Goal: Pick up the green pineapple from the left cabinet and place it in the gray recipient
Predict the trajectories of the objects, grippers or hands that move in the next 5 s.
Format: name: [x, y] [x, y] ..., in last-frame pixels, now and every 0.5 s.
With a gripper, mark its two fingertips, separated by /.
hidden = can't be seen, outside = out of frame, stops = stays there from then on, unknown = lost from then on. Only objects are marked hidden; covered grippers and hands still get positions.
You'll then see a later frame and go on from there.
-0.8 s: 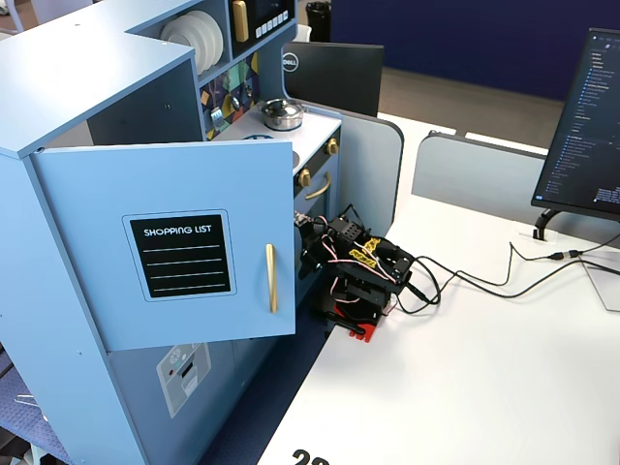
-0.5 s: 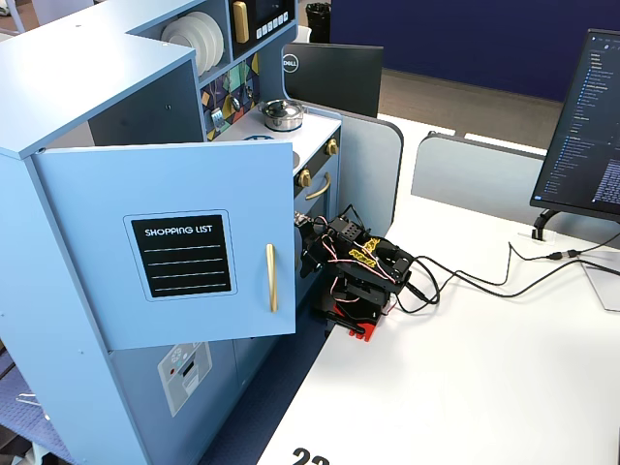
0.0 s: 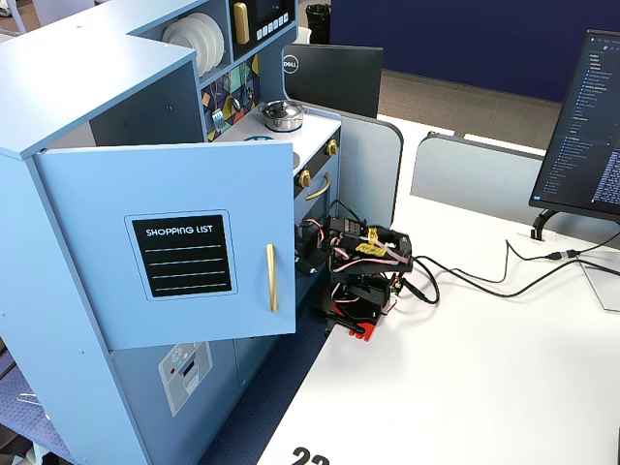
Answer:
black robot gripper: [271, 264]/[270, 270] [250, 241]/[252, 260] [228, 231]/[232, 256] [208, 236]/[212, 259] [203, 239]/[206, 258] [211, 237]/[214, 253] [226, 191]/[224, 205] [235, 140]/[228, 153] [237, 147]/[226, 166] [264, 172]/[256, 192] [272, 222]/[268, 235]

